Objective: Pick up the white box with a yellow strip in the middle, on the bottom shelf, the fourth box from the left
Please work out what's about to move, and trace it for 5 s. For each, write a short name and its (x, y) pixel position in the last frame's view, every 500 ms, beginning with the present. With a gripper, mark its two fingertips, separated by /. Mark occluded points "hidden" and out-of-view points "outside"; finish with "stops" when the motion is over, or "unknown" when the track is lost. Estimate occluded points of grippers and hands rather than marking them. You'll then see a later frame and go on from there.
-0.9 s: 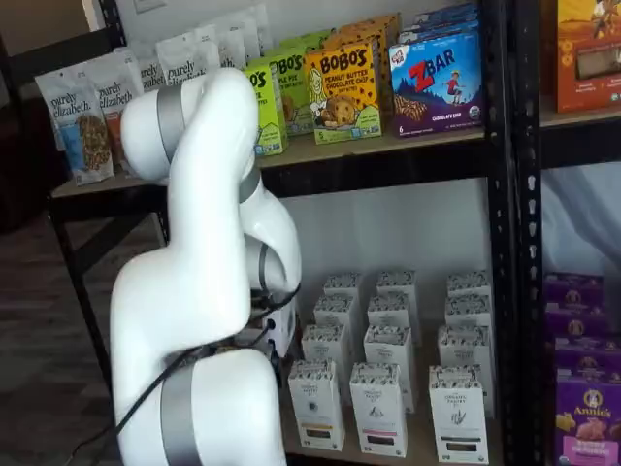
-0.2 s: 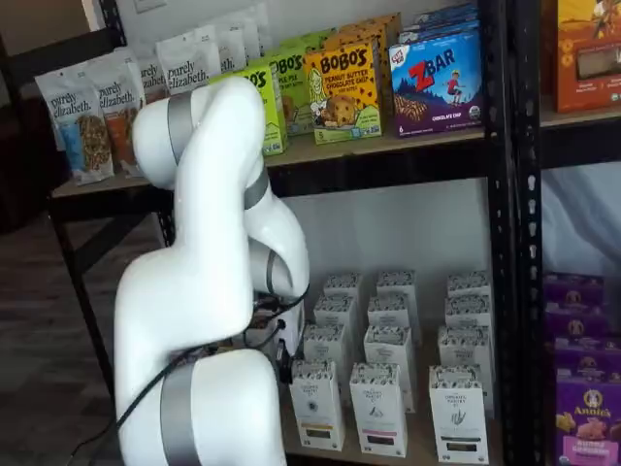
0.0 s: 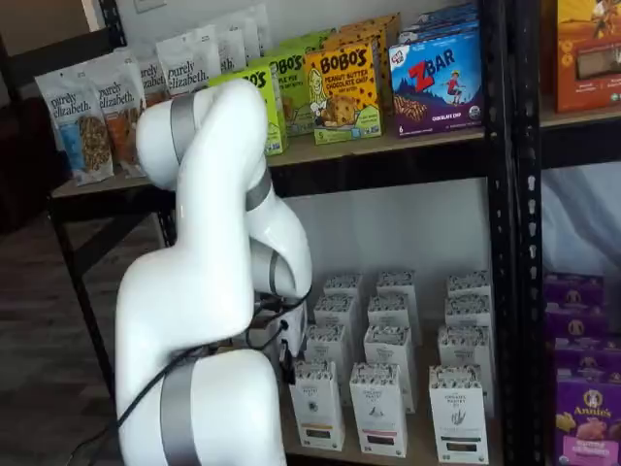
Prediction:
gripper: (290, 374)/(300, 343) (293, 374)/(303, 344) (295, 375)/(304, 346) (297, 376)/(307, 347) (303, 375)/(312, 345) (311, 373)/(319, 346) (313, 379)/(321, 352) (314, 385)/(322, 357) (315, 389)/(323, 361) (316, 388)/(322, 367) (316, 387)/(322, 366)

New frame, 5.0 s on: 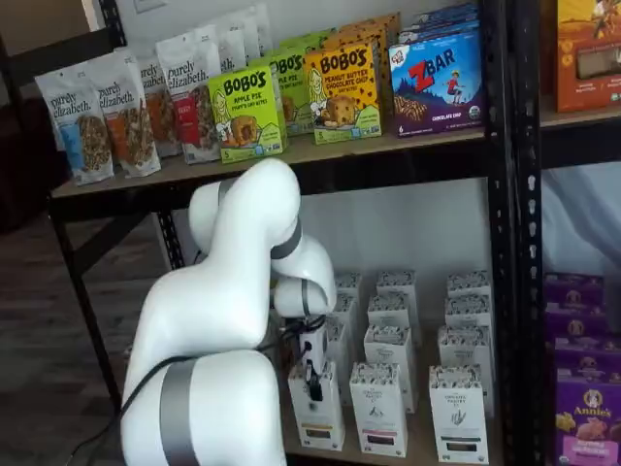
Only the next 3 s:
white box with yellow strip: (316, 405) (316, 405) (315, 405) (312, 406) (306, 410) (300, 416) (293, 422)
gripper: (316, 387)/(322, 366) (317, 386)/(322, 368) (315, 385)/(319, 370) (313, 385)/(317, 370) (306, 389)/(311, 374) (299, 397)/(303, 381) (291, 401)/(296, 384)

